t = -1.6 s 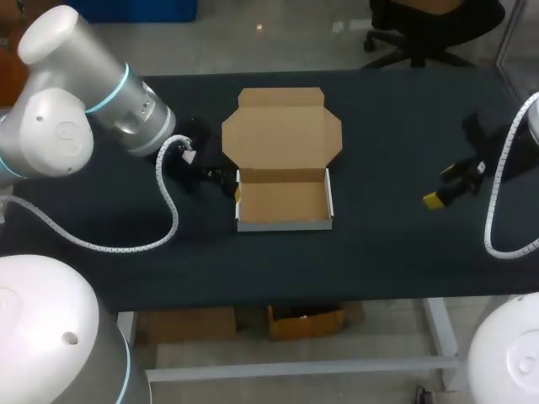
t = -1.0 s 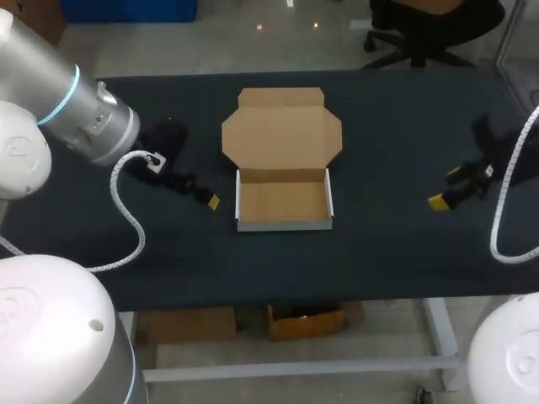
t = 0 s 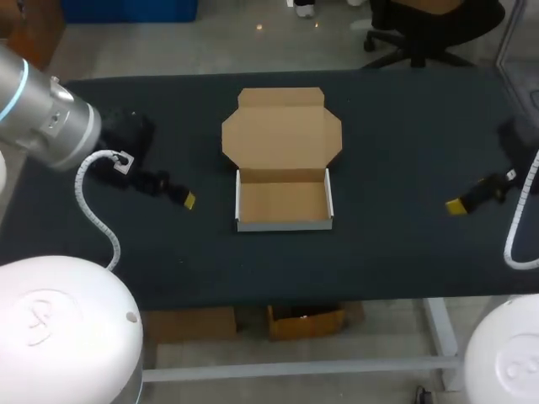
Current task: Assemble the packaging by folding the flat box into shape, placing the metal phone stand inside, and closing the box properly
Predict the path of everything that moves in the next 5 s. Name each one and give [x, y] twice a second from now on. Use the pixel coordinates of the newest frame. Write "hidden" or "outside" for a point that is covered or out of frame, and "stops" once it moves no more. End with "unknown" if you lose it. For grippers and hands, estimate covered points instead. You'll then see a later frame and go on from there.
robot's left gripper: [170, 193] [156, 183] [142, 174] [137, 172] [137, 174] [136, 178] [138, 182] [146, 187] [148, 192] [142, 191] [138, 185]
robot's right gripper: [467, 196] [491, 199] [505, 195] [512, 195] [510, 196] stops

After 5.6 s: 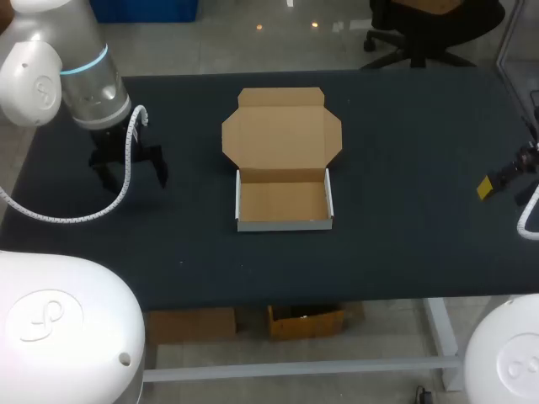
robot's left gripper: [139, 184] [133, 180] [130, 172] [126, 164] [116, 156] [113, 152] [115, 147] [116, 143] stops

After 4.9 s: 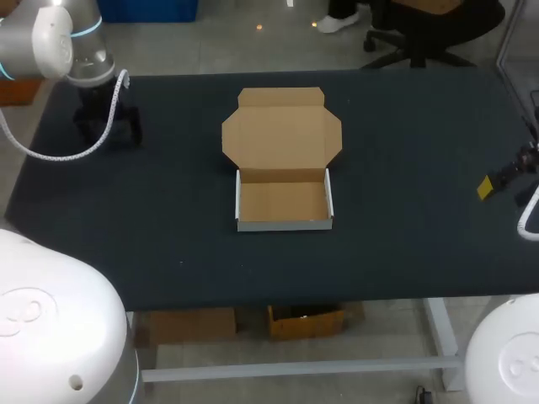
robot's left gripper: [115, 141] [115, 141] [119, 139] [117, 136] [115, 133] [113, 130] [111, 127] [110, 126] [110, 125] stops

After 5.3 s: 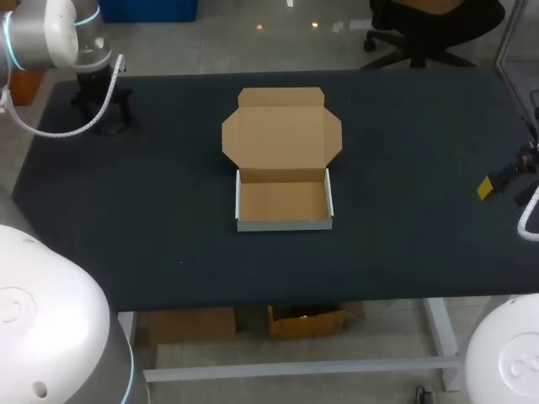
dark metal phone stand: [109, 120] [109, 120] [109, 120] [108, 117] [108, 113] [111, 113] [116, 113] [131, 119] [144, 123] [157, 127] [170, 130]
robot's left gripper: [109, 122] [109, 122] [109, 121] [108, 117] [108, 113] [109, 109] [117, 113] [133, 118] [147, 120] [159, 122] [171, 125]
robot's right gripper: [507, 195] [507, 195] [507, 195] [507, 195] [507, 195] [507, 195] [505, 187] [499, 193] [495, 187] stops

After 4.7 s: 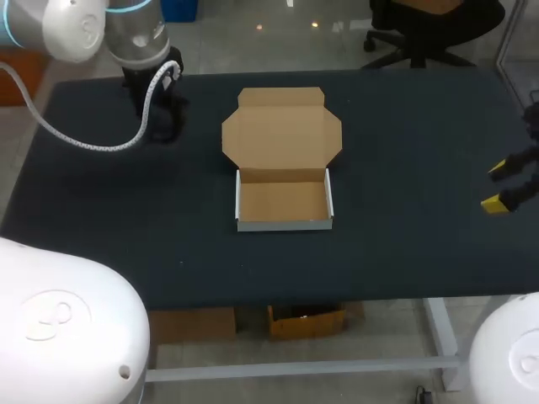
dark metal phone stand: [162, 128] [176, 132] [178, 133] [180, 134] [200, 143] [220, 154] [240, 167] [256, 176] [267, 182] [275, 188] [283, 194]
robot's left gripper: [164, 123] [177, 127] [178, 128] [182, 129] [202, 136] [221, 147] [240, 160] [255, 167] [266, 173] [276, 181] [285, 187]

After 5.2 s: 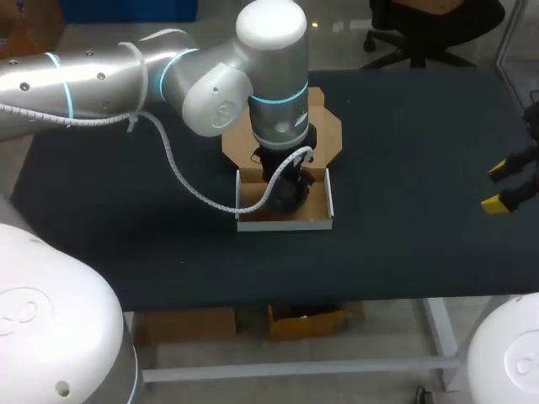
cardboard box: [282, 158] [282, 158] [282, 158] [282, 158] [282, 158] [282, 158] [282, 158] [282, 158] [282, 160] [283, 166] [284, 172]
dark metal phone stand: [286, 196] [286, 198] [286, 199] [286, 200] [286, 200] [286, 200] [286, 200] [286, 200] [286, 202] [288, 210] [289, 218]
robot's left gripper: [286, 189] [287, 191] [286, 191] [284, 191] [286, 191] [287, 192] [286, 191] [283, 195] [287, 207] [292, 218] [295, 227]

